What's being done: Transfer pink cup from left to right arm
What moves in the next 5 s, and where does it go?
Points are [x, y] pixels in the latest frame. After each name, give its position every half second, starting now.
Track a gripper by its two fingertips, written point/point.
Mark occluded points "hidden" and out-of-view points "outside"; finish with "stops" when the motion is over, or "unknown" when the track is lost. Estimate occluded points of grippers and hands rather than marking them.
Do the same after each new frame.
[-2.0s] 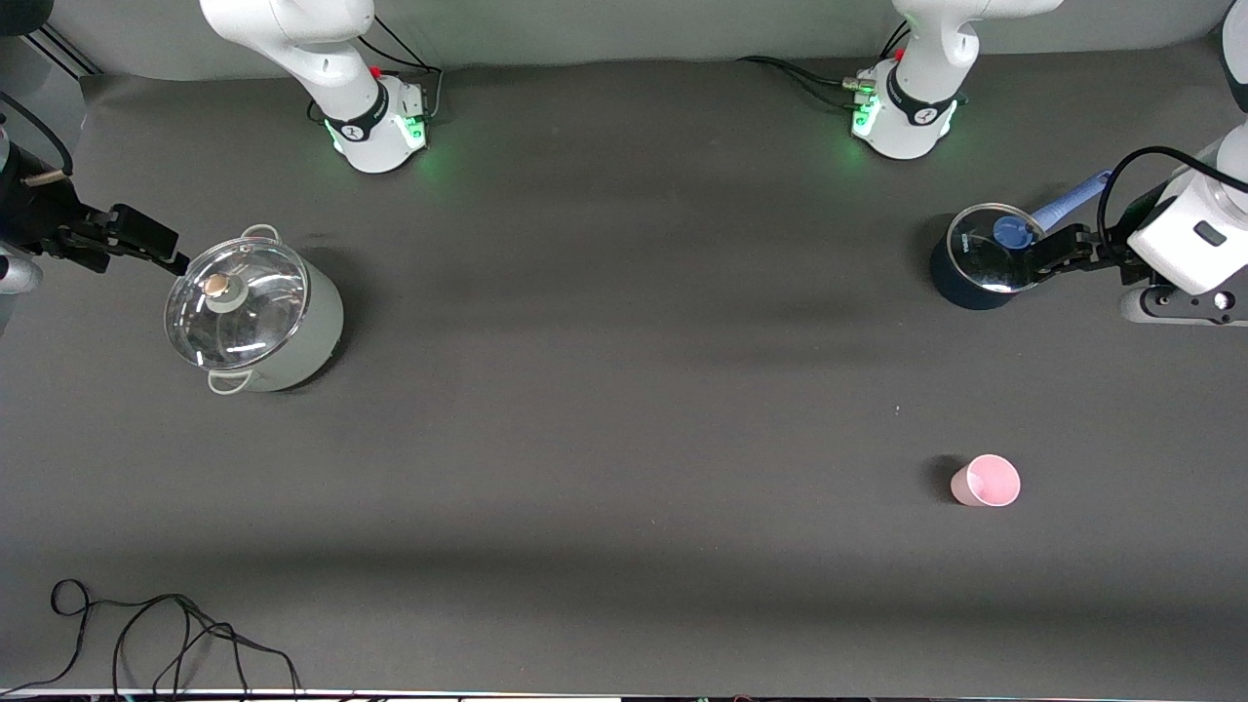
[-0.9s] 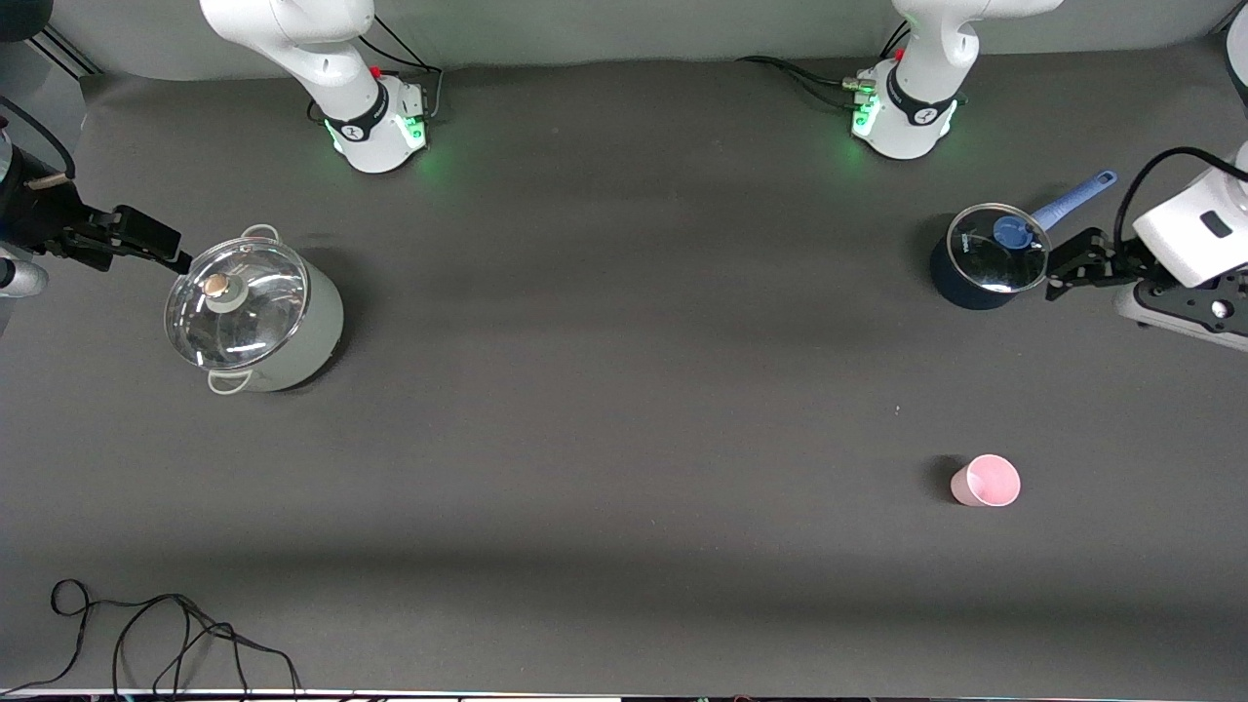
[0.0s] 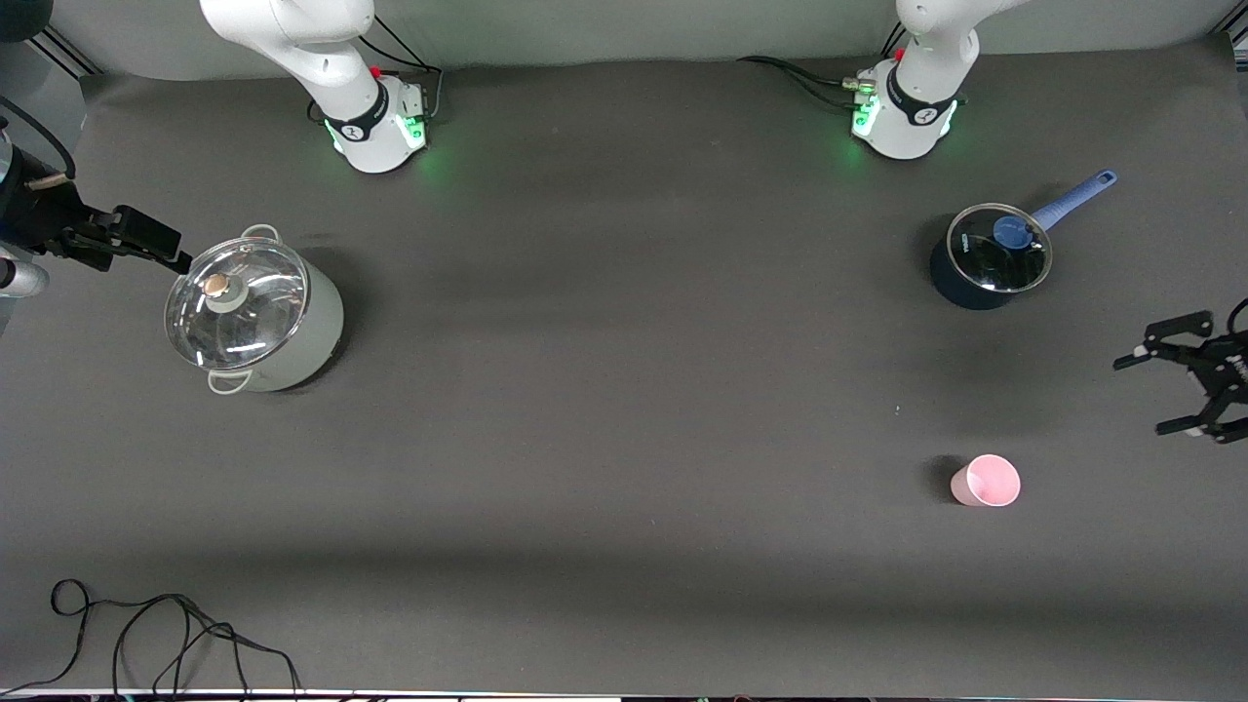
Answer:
pink cup: [985, 480] [985, 480] [985, 480] [985, 480] [985, 480] [985, 480] [982, 481] [924, 455] [824, 407] [724, 359] [666, 329]
robot's left gripper: [1115, 368]/[1155, 428] [1074, 394]/[1103, 450] [1037, 412]/[1071, 462] [988, 428]/[1020, 476] [972, 445]/[1005, 492] [958, 460]/[992, 503] [956, 471]/[981, 502] [942, 483]/[969, 516] [852, 443]/[879, 480] [710, 359]/[734, 397] [637, 310]/[664, 350]
robot's right gripper: [113, 264]/[186, 267] [113, 264]/[185, 267] [112, 264]/[185, 267] [112, 264]/[185, 267] [112, 264]/[185, 267] [112, 264]/[185, 267] [112, 264]/[184, 267] [116, 272]/[187, 276] [125, 279]/[189, 284] [205, 249]/[253, 282] [359, 202]/[390, 260]

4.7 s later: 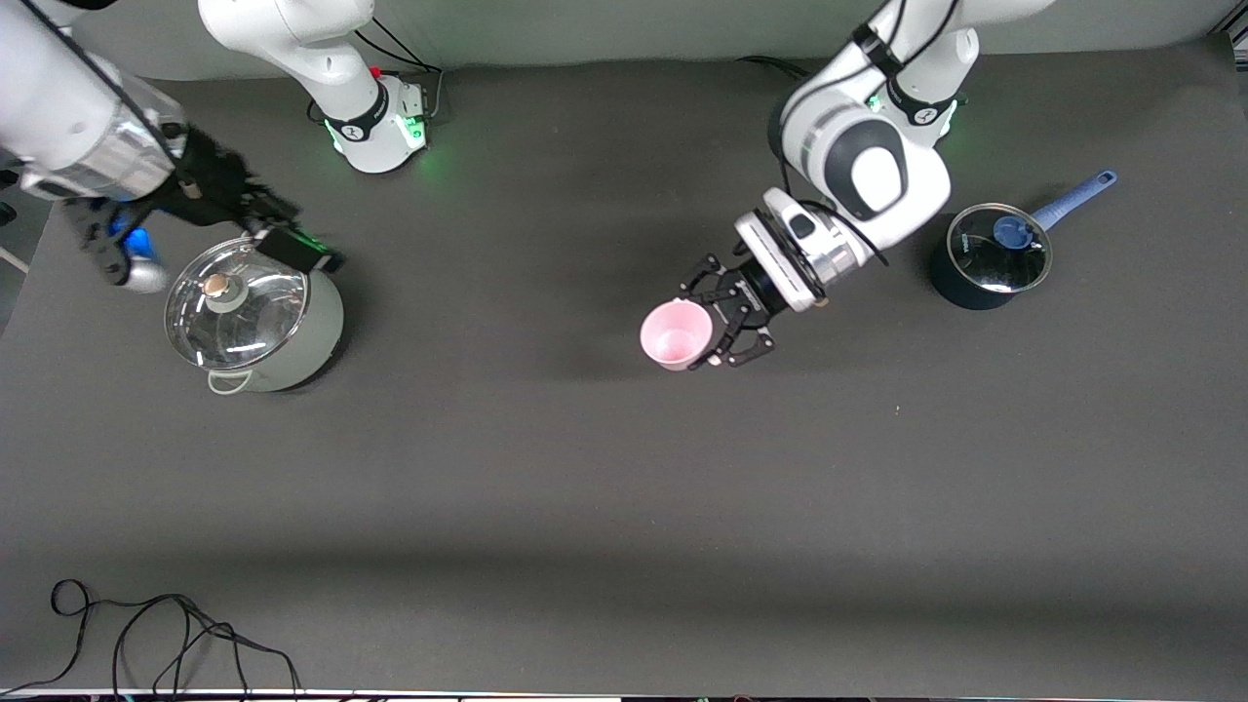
pink cup: [675, 335] [658, 322] [641, 309] [628, 299] [631, 301] [633, 303] [596, 308] [520, 316] [441, 325] [292, 348] [314, 371]
robot's left gripper: [663, 329]/[688, 367] [621, 294]/[648, 334] [618, 290]/[645, 329] [619, 290]/[646, 329] [617, 289]/[645, 328] [623, 296]/[652, 335] [622, 294]/[653, 336] [622, 287]/[666, 343] [694, 362]/[743, 408] [737, 393]/[782, 437] [735, 390]/[781, 432]
robot's right gripper: [294, 219]/[335, 265] [430, 195]/[455, 259] [555, 202]/[577, 265] [587, 232]/[611, 294] [608, 264]/[626, 317] [622, 285]/[625, 292] [619, 285]/[621, 290] [584, 304]/[586, 307] [420, 309]/[422, 311] [261, 347]/[264, 347] [278, 398]/[281, 398]

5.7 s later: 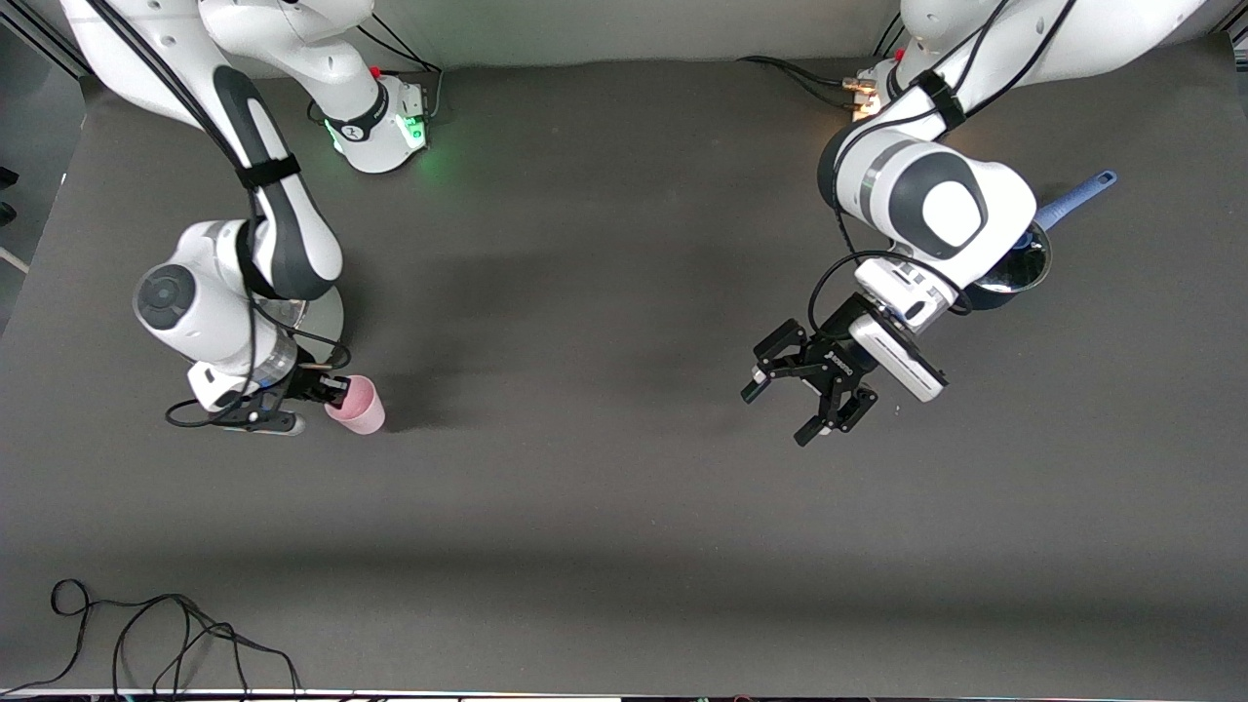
robot's left gripper: [747, 402]/[796, 442] [767, 418]/[814, 448] [795, 411]/[832, 435] [906, 349]/[960, 368] [1013, 312]/[1085, 325] [1030, 320]/[1103, 316] [1043, 325]/[1117, 317] [1035, 324]/[1110, 320] [1035, 325]/[1113, 325] [1048, 322]/[1128, 325] [1064, 310]/[1149, 313]
robot's right gripper: [334, 403]/[336, 403] [341, 405]/[344, 405] [317, 403]/[347, 404] [235, 347]/[294, 344] [152, 269]/[222, 265] [138, 266]/[208, 264] [140, 263]/[211, 261] [117, 260]/[189, 262] [110, 265]/[184, 267] [123, 264]/[195, 264] [132, 263]/[202, 262]

